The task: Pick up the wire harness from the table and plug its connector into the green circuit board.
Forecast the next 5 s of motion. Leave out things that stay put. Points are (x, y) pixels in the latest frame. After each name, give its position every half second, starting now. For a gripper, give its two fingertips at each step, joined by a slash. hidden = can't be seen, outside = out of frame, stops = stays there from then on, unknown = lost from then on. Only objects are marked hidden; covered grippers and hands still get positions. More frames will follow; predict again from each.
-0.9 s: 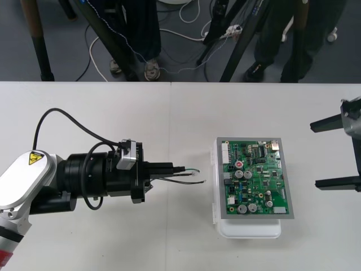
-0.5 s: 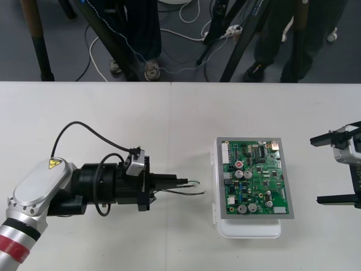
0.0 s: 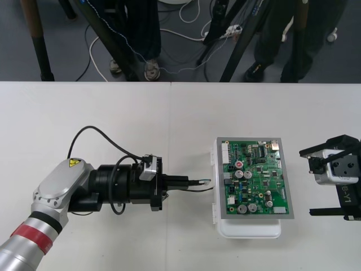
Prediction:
wire harness: (184, 187) (186, 182) (189, 184) (192, 185) (194, 185) (195, 185) (196, 185) stops
robot's left gripper: (185, 187)/(185, 185) (188, 181)/(188, 180) (195, 184)/(196, 183) (203, 187)/(204, 186) (207, 186)/(207, 185) (208, 185)/(208, 184) (210, 188)/(210, 187) (210, 186)/(210, 184) (213, 186)/(213, 185) stops
robot's right gripper: (311, 206)/(302, 156) (312, 205)/(303, 156) (312, 201)/(304, 153) (315, 198)/(305, 152) (317, 201)/(306, 157) (328, 202)/(316, 160) (331, 201)/(319, 156) (331, 202)/(319, 154) (322, 203)/(312, 157) stops

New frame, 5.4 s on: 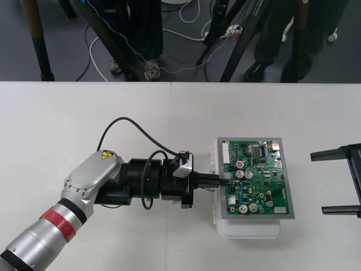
robot's left gripper: (216, 186)/(216, 185) (213, 195)/(211, 168) (177, 187)/(177, 161) (133, 162)/(135, 135) (94, 136)/(99, 107) (66, 113)/(72, 75) (61, 116)/(67, 80) stops
robot's right gripper: (320, 204)/(310, 158) (320, 204)/(310, 158) (320, 204)/(310, 158) (326, 194)/(315, 148) (333, 169)/(318, 124) (330, 163)/(310, 116) (328, 169)/(307, 119) (326, 170)/(307, 116) stops

